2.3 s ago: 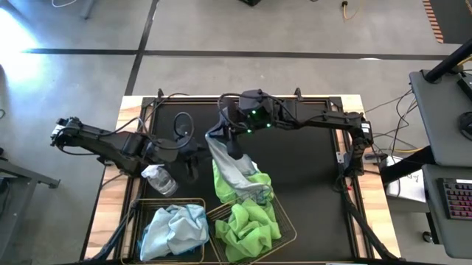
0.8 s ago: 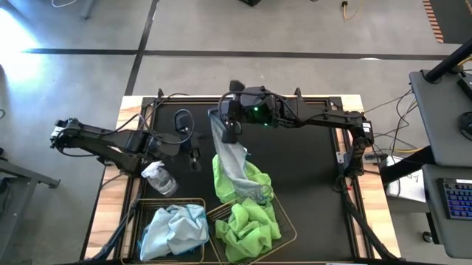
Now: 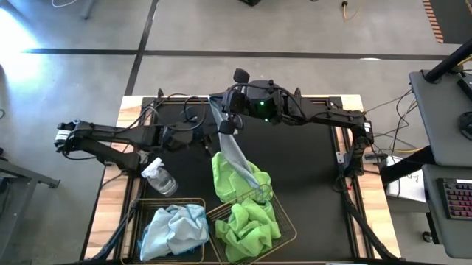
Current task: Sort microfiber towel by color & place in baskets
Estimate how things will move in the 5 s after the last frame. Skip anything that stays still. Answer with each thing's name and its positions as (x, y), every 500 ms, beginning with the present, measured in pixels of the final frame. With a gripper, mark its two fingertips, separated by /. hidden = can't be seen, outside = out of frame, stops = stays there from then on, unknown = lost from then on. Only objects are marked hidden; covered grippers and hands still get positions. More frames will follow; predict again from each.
light blue microfiber towel: (233, 150) (233, 150) (233, 149) (233, 149) (233, 148) (233, 146) (232, 145) (232, 147) (231, 147) (230, 146) (225, 139)
left gripper: (223, 137)/(221, 124) (224, 132)/(222, 121) (225, 129)/(222, 117) (225, 127)/(221, 113) (225, 127)/(222, 114) (225, 128)/(223, 115) (226, 129)/(224, 116) (230, 132)/(228, 119) (232, 133)/(231, 126) (228, 130)/(228, 128) (217, 128)/(217, 125)
right gripper: (210, 99)/(210, 96) (212, 97)/(212, 94) (211, 100)/(211, 97) (209, 105)/(209, 102) (213, 105)/(213, 102) (217, 104)/(217, 101) (220, 106)/(219, 103) (218, 115)/(218, 112) (219, 115)/(218, 112) (222, 115)/(221, 111) (231, 115)/(228, 107)

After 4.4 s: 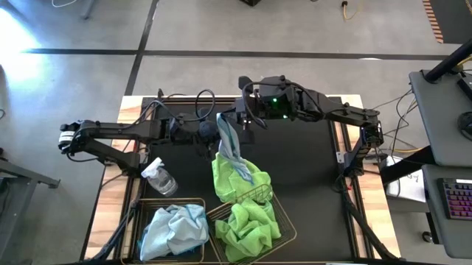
light blue microfiber towel: (231, 147) (226, 141) (218, 141) (199, 169) (172, 205) (173, 215) (174, 224) (174, 225) stops
left gripper: (230, 131)/(230, 128) (219, 128)/(219, 125) (205, 130)/(206, 127) (181, 153)/(183, 150) (150, 191)/(153, 188) (152, 205)/(154, 203) (153, 219)/(156, 217) (153, 224)/(156, 222) (155, 226)/(158, 225) (161, 229)/(164, 227) (167, 231)/(170, 230)
right gripper: (220, 115)/(219, 112) (229, 115)/(226, 108) (238, 116)/(234, 106) (247, 118)/(243, 107) (249, 119)/(246, 107) (250, 120)/(248, 108) stops

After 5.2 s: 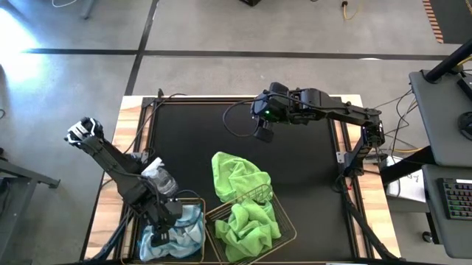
left gripper: (168, 233)/(171, 231) (178, 233)/(181, 230) (187, 235)/(191, 232) (181, 230)/(189, 223) (179, 229)/(191, 219) (182, 217)/(196, 204) (200, 189)/(208, 173) (210, 177)/(216, 161) (220, 174)/(225, 158) (229, 174)/(233, 158) (237, 174)/(242, 159)
right gripper: (253, 121)/(251, 109) (254, 121)/(251, 109) (255, 122)/(253, 110) (258, 124)/(256, 113) (260, 127)/(257, 115) (260, 135)/(257, 124) stops

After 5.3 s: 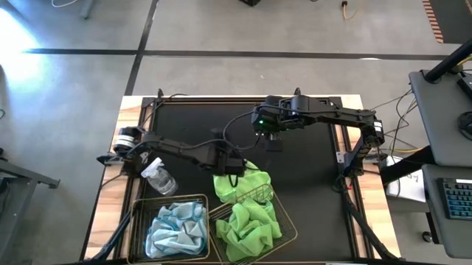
green microfiber towel: (239, 179) (239, 179) (239, 179) (239, 179) (239, 179) (239, 179) (238, 179) (236, 177) (231, 171) (226, 165) (225, 164)
wire basket with green towels: (251, 227) (251, 227) (251, 227) (251, 227) (251, 227) (251, 227) (251, 227) (251, 225) (247, 219) (243, 214) (242, 213)
left gripper: (243, 174)/(247, 159) (243, 177)/(250, 162) (240, 171)/(247, 156) (239, 168)/(245, 154) (237, 167)/(243, 157) (237, 165)/(240, 161) (237, 164)/(238, 161) (233, 160)/(235, 157) (228, 155)/(230, 152) (222, 150)/(224, 148) (221, 150)/(223, 148)
right gripper: (258, 135)/(254, 124) (258, 135)/(254, 124) (258, 135)/(254, 124) (258, 135)/(254, 124) (258, 135)/(254, 124) (258, 135)/(254, 124) (258, 135)/(254, 124) (256, 135)/(253, 123) (250, 132)/(248, 119) (245, 129)/(243, 115) (245, 127)/(243, 113)

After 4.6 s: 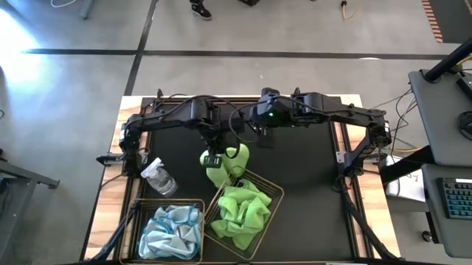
green microfiber towel: (225, 163) (225, 164) (225, 165) (225, 165) (224, 163) (220, 163) (214, 167) (206, 185) (188, 216) (194, 216) (206, 208)
left gripper: (221, 149)/(223, 147) (221, 151)/(223, 148) (220, 152)/(222, 149) (219, 152)/(222, 150) (219, 150)/(221, 148) (214, 150)/(217, 148) (204, 156)/(207, 154) (190, 176)/(193, 174) (172, 206)/(175, 203) (178, 209)/(180, 206) (190, 206)/(192, 203)
right gripper: (244, 128)/(242, 114) (245, 126)/(243, 112) (246, 125)/(244, 111) (248, 122)/(246, 108) (251, 117)/(250, 104) (260, 109)/(260, 96) (270, 104)/(270, 91) (269, 109)/(268, 96) stops

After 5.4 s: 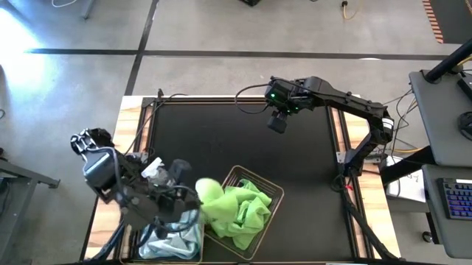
green microfiber towel: (216, 201) (222, 204) (227, 206) stops
left gripper: (200, 203)/(201, 200) (213, 209)/(215, 206) (222, 208)/(225, 204) (223, 208)/(231, 196) (217, 196)/(224, 181) (193, 168)/(198, 151) (178, 154)/(178, 137) (189, 165)/(191, 150) (193, 159)/(193, 145) (179, 139)/(179, 124) (173, 129)/(173, 117)
right gripper: (265, 111)/(265, 98) (265, 111)/(265, 98) (265, 111)/(265, 98) (265, 113)/(265, 99) (264, 114)/(264, 101) (262, 122)/(261, 109) (262, 133)/(261, 119) (272, 145)/(272, 133) (283, 152)/(283, 141) (285, 155)/(285, 145) (285, 158)/(285, 148)

